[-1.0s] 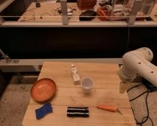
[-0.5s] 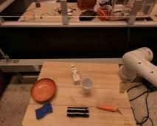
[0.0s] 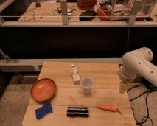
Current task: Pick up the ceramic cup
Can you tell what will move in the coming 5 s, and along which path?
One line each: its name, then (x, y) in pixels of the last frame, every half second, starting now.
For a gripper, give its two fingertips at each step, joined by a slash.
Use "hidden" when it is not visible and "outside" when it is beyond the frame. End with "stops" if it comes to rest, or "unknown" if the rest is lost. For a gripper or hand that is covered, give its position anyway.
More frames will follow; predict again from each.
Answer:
translucent plastic cup: (87, 85) (87, 85) (87, 85) (87, 85) (87, 85) (87, 85) (87, 85) (89, 85) (90, 86) stops
robot's right gripper: (121, 91)/(117, 73) (113, 89)/(108, 71) (108, 89)/(102, 72) (104, 89)/(96, 73) (102, 90)/(93, 74) (101, 91)/(91, 76) (101, 91)/(90, 78) (101, 92)/(89, 79) (101, 92)/(88, 81) (100, 93)/(88, 82) (99, 94)/(87, 83)

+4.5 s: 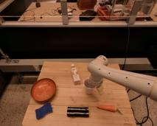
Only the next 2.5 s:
robot's right gripper: (100, 93)/(88, 82) (99, 94)/(87, 83) (99, 94)/(87, 83) (96, 92)/(88, 86) (92, 89)/(90, 88) (92, 87)/(90, 86)

